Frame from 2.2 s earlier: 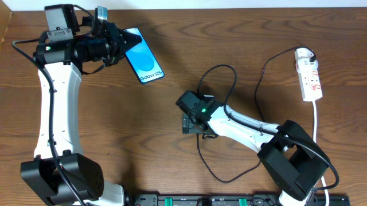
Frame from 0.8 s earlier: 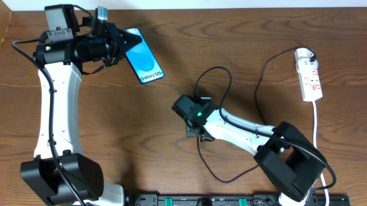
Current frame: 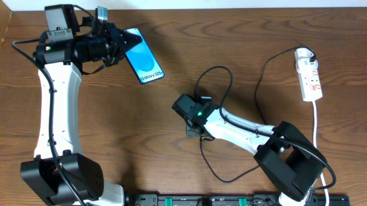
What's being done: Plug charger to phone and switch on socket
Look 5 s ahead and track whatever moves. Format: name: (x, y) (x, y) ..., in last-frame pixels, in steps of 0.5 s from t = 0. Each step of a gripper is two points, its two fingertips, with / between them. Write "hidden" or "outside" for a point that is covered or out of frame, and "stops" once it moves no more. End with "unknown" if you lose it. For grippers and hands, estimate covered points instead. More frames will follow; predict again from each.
blue-screen Galaxy smartphone: (142, 56) (142, 54) (141, 42) (135, 35) (133, 33) stops
black charging cable: (256, 119) (252, 116) (240, 108) (234, 104) (232, 101) (231, 100) (230, 98) (233, 99) (239, 102) (246, 105) (252, 108)
robot's left gripper: (139, 40)/(139, 40) (140, 38)/(140, 37) (141, 24)/(141, 24) (136, 14)/(136, 13) (130, 12)/(131, 11) stops
robot's right gripper: (201, 128)/(201, 128) (198, 120)/(198, 120) (177, 98)/(177, 98) (168, 94)/(168, 94) (166, 88)/(166, 88) (165, 86)/(165, 86) (163, 88)/(163, 88) (166, 86)/(166, 86) (195, 91)/(195, 91) (218, 101)/(222, 102) (215, 95)/(229, 100)

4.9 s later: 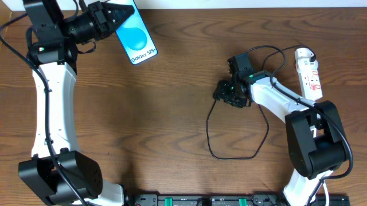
blue-screen Galaxy smartphone: (132, 31) (132, 31) (132, 31) (132, 31) (132, 31) (132, 31) (132, 31) (132, 31) (132, 30) (132, 27) (132, 24)
black charging cable: (252, 108) (252, 108) (252, 108) (252, 108) (252, 108) (252, 108) (252, 108) (249, 106) (243, 102) (235, 97) (231, 94)
robot's left gripper: (131, 9)/(131, 9) (131, 9)/(131, 9) (131, 9)/(131, 9) (131, 9)/(131, 9) (131, 9)/(132, 9) (131, 9)/(132, 9) (131, 9)/(132, 9) (131, 9)/(132, 9) (132, 10)/(132, 10) (130, 3)/(131, 2) outside
robot's right gripper: (215, 95)/(228, 100) (214, 96)/(229, 103) (216, 97)/(230, 104) (215, 95)/(229, 102) (208, 92)/(222, 99) (209, 92)/(218, 97) (212, 97)/(215, 99) (213, 98)/(213, 98) (186, 84)/(186, 84) (168, 77)/(168, 77) (166, 71)/(166, 71)

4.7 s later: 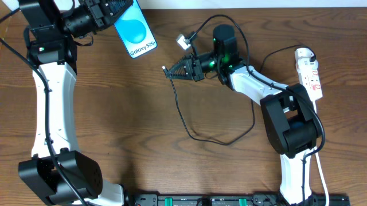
blue-screen Galaxy smartphone: (132, 26) (131, 22) (131, 22) (135, 23) (137, 23) (138, 23) (139, 24) (142, 25) stops
black charging cable: (232, 95) (230, 93) (226, 91) (225, 88) stops
robot's left gripper: outside outside outside outside outside outside outside outside stops
robot's right gripper: (167, 75)/(167, 75) (165, 72)/(165, 72) (159, 72)/(159, 72) (158, 66)/(158, 66) stops

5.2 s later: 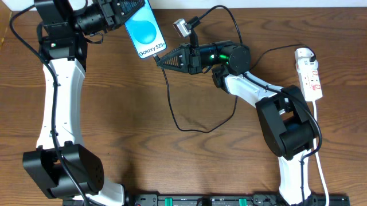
blue-screen Galaxy smartphone: (143, 26) (143, 27) (142, 27) (137, 27) (134, 27) (136, 31) (144, 40) (177, 69) (194, 83) (206, 92) (205, 93)
black charging cable: (225, 88) (224, 88) (223, 88) (222, 87) (221, 86) (222, 88) (225, 93) (235, 108) (244, 115) (253, 120) (253, 120)
robot's left gripper: (142, 1)/(142, 1) (142, 1)/(142, 1) (143, 3)/(143, 3) (136, 3)/(136, 3) (133, 3)/(133, 3) (133, 3)/(133, 3) (145, 22)/(145, 21) (182, 56)/(183, 56) (205, 77)/(206, 76) (208, 81)/(209, 81) (207, 81)/(207, 81)
robot's right gripper: (160, 64)/(160, 64) (157, 62)/(157, 62) (157, 60)/(156, 60) (165, 60)/(158, 54) (171, 56)/(174, 64) (179, 70)/(192, 80) (201, 61)/(223, 70) (229, 54)/(257, 63) (234, 60)/(263, 69) (236, 63)/(265, 72) (236, 65)/(266, 73)

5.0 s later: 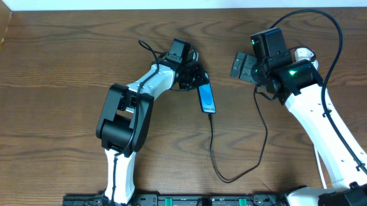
robot's left gripper: (207, 81)/(207, 81) (205, 84)/(206, 84) (202, 86)/(211, 81) (189, 90)/(207, 83) (169, 91)/(189, 89) (134, 76)/(160, 74) (130, 77)/(157, 75) stops
robot's right gripper: (236, 65)/(266, 73) (236, 65)/(266, 73) (236, 65)/(266, 74) (236, 65)/(266, 74) (236, 65)/(266, 74) (237, 68)/(266, 77) (237, 69)/(266, 77) (229, 71)/(257, 74) (270, 65)/(297, 71) (322, 64)/(349, 74) (321, 63)/(344, 71)

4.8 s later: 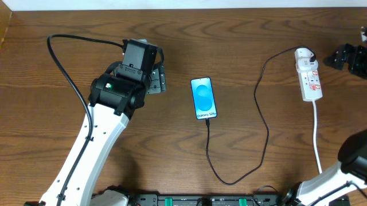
robot's right gripper: (326, 61)/(351, 70) (315, 67)/(336, 75) (306, 69)/(324, 75) (303, 67)/(321, 72) (298, 65)/(316, 70) (297, 66)/(316, 70) (296, 69)/(313, 73) (299, 70)/(319, 78) (319, 56)/(345, 67) (320, 62)/(348, 74) (320, 62)/(348, 74)

